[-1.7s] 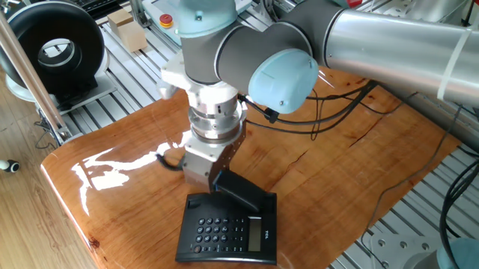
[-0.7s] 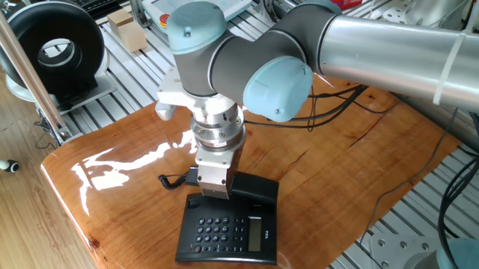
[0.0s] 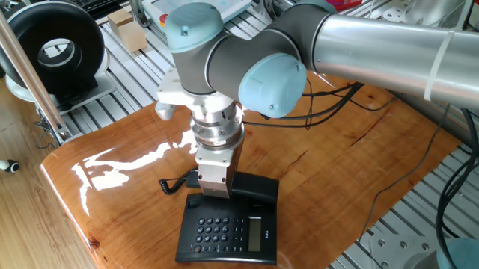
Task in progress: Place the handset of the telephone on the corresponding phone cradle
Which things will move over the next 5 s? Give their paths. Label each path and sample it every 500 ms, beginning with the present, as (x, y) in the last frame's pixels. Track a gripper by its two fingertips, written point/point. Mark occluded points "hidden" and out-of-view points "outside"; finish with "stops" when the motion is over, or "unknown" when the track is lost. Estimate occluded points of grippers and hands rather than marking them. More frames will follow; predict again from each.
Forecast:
black telephone handset: (233, 184) (232, 182) (231, 180) (231, 181) (236, 181) (241, 182) (242, 185) (233, 188) (226, 190) stops
gripper: (230, 183)/(231, 180) (228, 180)/(228, 177) (228, 179)/(229, 177) (223, 182)/(224, 180) (230, 179)/(231, 177) (238, 181)/(239, 178) (239, 184)/(240, 181) (228, 190)/(229, 187) (223, 189)/(224, 186) stops

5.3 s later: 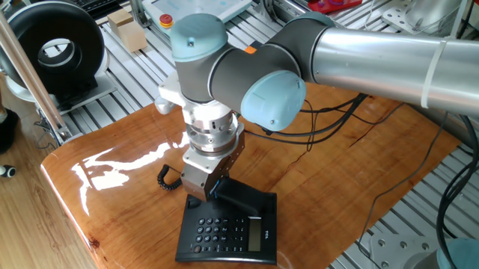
gripper: (219, 187)/(221, 184) (221, 184)/(223, 182) (223, 181)/(225, 179) (228, 182)/(230, 180) (223, 186)/(225, 183) (222, 189)/(223, 186) (223, 192)/(225, 189) stops

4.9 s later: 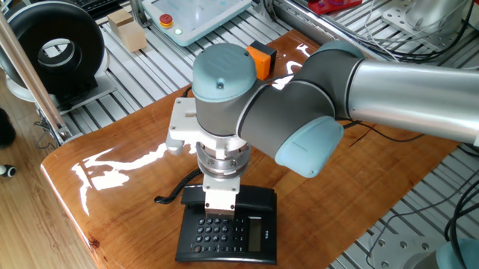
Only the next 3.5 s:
gripper: (223, 195)/(223, 192) (223, 196)/(223, 192) (220, 213)/(223, 184) (219, 211)/(222, 182) (220, 206)/(224, 177) (217, 188)/(225, 152) (228, 126)/(240, 104) (243, 103)/(257, 82)

